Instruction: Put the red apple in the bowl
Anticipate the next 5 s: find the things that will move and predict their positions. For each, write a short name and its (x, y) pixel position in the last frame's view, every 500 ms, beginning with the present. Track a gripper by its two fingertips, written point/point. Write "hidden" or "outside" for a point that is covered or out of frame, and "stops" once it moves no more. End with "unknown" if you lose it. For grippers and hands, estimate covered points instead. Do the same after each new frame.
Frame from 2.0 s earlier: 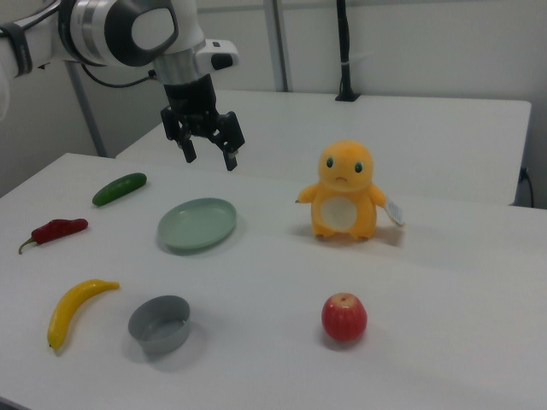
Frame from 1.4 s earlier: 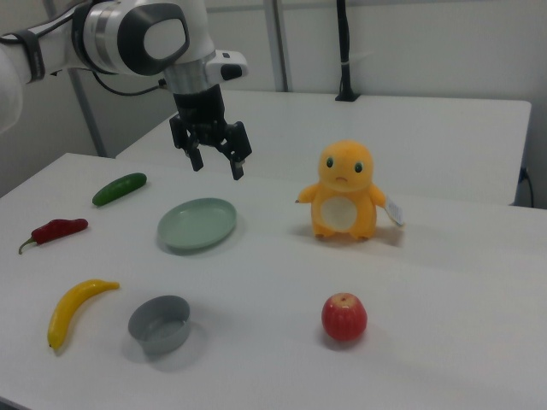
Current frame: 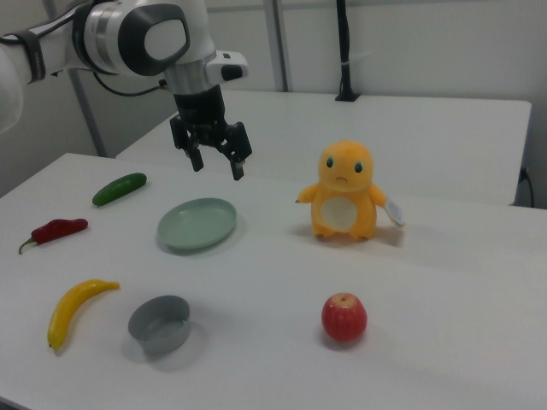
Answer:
red apple: (344, 317) (344, 317) (344, 317) (344, 317) (344, 317) (344, 317) (344, 317) (344, 317) (344, 316) (343, 316) (340, 299)
gripper: (231, 180)/(193, 172) (232, 179)/(194, 171) (232, 180)/(194, 172) (238, 179)/(200, 171) (291, 199)/(245, 193) (370, 278)/(316, 274) (367, 315)/(317, 311) (360, 316)/(314, 312) (362, 318)/(316, 313) (363, 317)/(318, 310) (359, 318)/(323, 312)

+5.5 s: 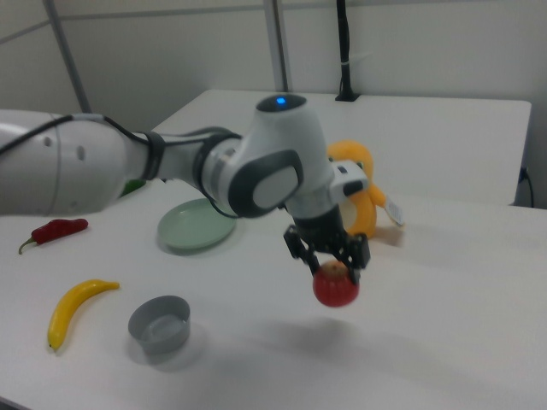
red apple: (336, 284) (301, 263) (267, 242) (226, 239) (177, 263) (157, 284) (157, 304) (159, 313) (162, 316) (166, 319) (166, 319)
gripper: (350, 284)/(314, 278) (320, 249)/(284, 243) (301, 236)/(265, 230) (229, 231)/(195, 226) (177, 259)/(143, 254) (157, 284)/(124, 280) (163, 305)/(132, 299) (165, 313)/(134, 307) (168, 310)/(130, 302) (172, 275)/(134, 268) (159, 197)/(119, 192)

